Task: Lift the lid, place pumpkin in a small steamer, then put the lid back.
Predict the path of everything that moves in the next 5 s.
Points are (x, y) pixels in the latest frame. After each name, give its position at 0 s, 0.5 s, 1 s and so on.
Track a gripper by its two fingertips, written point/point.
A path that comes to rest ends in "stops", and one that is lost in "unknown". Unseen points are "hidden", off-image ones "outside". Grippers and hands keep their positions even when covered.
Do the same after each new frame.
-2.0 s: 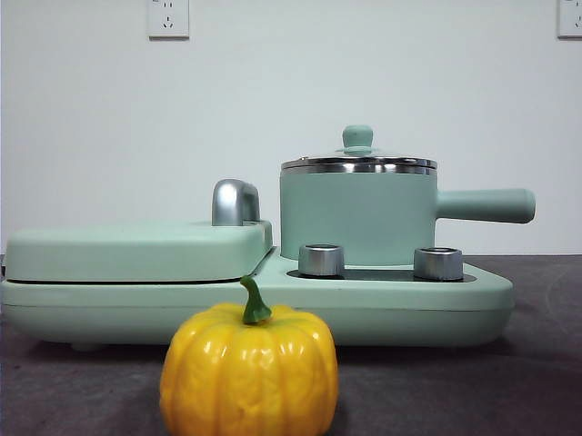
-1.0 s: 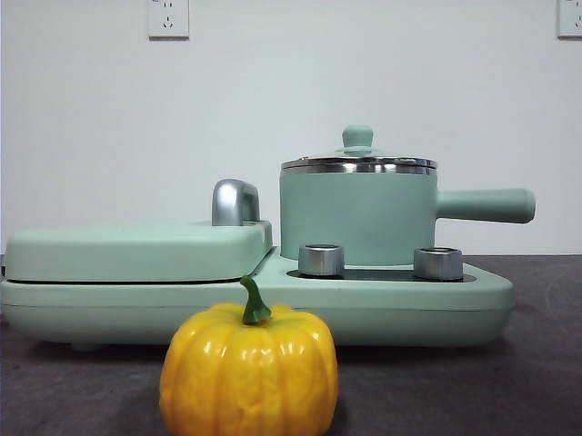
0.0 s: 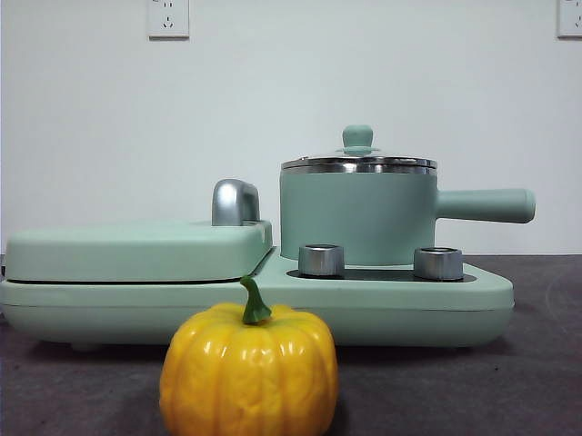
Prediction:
left gripper: outside (58, 21)/(61, 14) (80, 26)/(97, 11) (106, 25)/(129, 3) (184, 37)/(208, 15) (266, 84)/(298, 64) (321, 118)/(358, 102) (339, 138)/(376, 125) (346, 143)/(373, 135) stops
right gripper: outside (517, 16)/(522, 22) (492, 20)/(510, 23) (485, 16)/(516, 23) (482, 9)/(515, 19) (481, 4)/(514, 13) stops

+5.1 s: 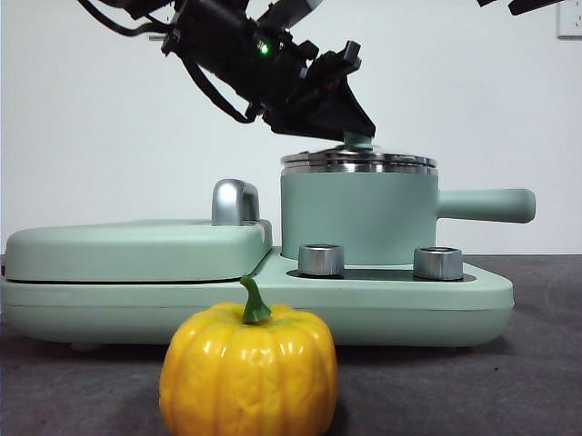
glass lid with green knob: (358, 151) (329, 100) (245, 78) (143, 85) (78, 78) (57, 64) (53, 63) stops
yellow toy pumpkin: (249, 371) (249, 371) (249, 371) (249, 371) (249, 371) (249, 371) (249, 371) (249, 371) (281, 349) (360, 297) (471, 206)
left gripper: (348, 139)/(373, 134) (320, 78)/(345, 72) (241, 54)/(267, 49) (146, 62)/(171, 58) (84, 57)/(109, 51) (62, 43)/(88, 37) (58, 42)/(83, 36) stops
right gripper: (480, 3)/(513, 11) (480, 3)/(513, 11) (478, 4)/(510, 13) (458, 4)/(484, 15) (384, 25)/(405, 42) (282, 109)/(313, 127) (235, 228)/(276, 221) (220, 332)/(267, 304) (253, 355)/(308, 317) (333, 277)/(394, 242) (432, 177)/(504, 154)

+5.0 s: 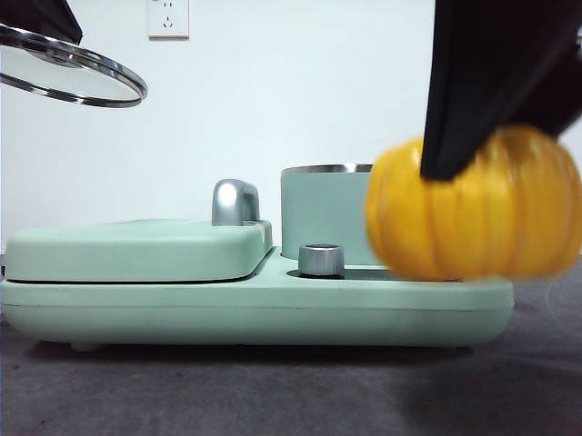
glass lid with green knob: (50, 64) (50, 64) (50, 64) (50, 64) (50, 64) (50, 64) (48, 67) (46, 73) (62, 69) (100, 60) (198, 61)
yellow toy pumpkin: (476, 202) (428, 55) (396, 100) (374, 131) (364, 178) (360, 215) (358, 224) hidden hidden hidden hidden
left gripper: (55, 44)/(80, 37) (55, 44)/(80, 37) (55, 44)/(80, 37) (55, 44)/(80, 37) (55, 44)/(80, 37) (55, 44)/(80, 37) (53, 46)/(79, 40) (51, 51)/(77, 45) (67, 46)/(92, 40) (102, 34)/(128, 28) (196, 31)/(222, 24)
right gripper: (436, 173)/(509, 150) (387, 22)/(499, 25) (363, 85)/(432, 81) (344, 119)/(405, 112) (335, 168)/(391, 160) (333, 206)/(387, 199) (332, 182)/(385, 179) (346, 116)/(398, 122) (452, 94)/(495, 104) (573, 67)/(580, 86) outside

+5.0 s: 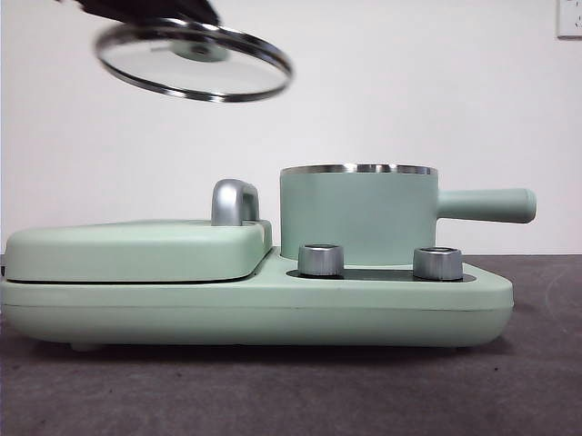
glass lid with green knob: (194, 59) (290, 101) (327, 125) (350, 141) (357, 148) (359, 154) stops
left gripper: (193, 29)/(218, 22) (279, 74)/(307, 67) (316, 105)/(342, 97) (339, 125)/(364, 119) (346, 133)/(372, 127) (348, 142)/(373, 136) (340, 142)/(367, 136) (264, 84)/(297, 66) (138, 40)/(174, 9) (42, 52)/(75, 23) (27, 35)/(36, 24)
right gripper: outside outside outside outside outside outside outside outside (485, 76)/(550, 104) (422, 79)/(473, 110) (427, 84)/(442, 95)

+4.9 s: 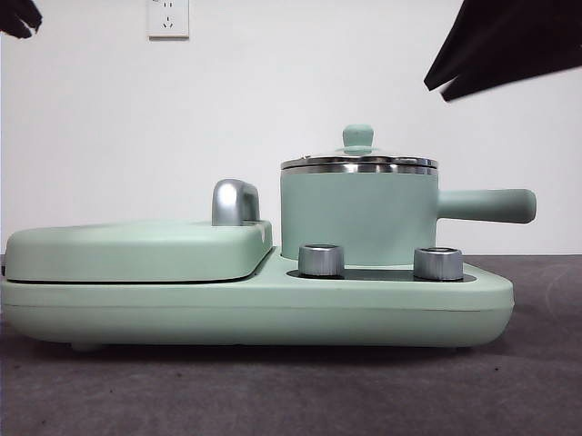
left gripper: (28, 35)/(39, 24) (21, 35)/(25, 25) outside outside outside outside outside outside outside outside outside
right gripper: (428, 86)/(446, 97) (420, 76)/(428, 84) (420, 76)/(428, 84) (420, 75)/(428, 84) (420, 75)/(428, 84) (420, 75)/(428, 83) (425, 67)/(433, 76) (547, 90)/(554, 98) outside outside outside

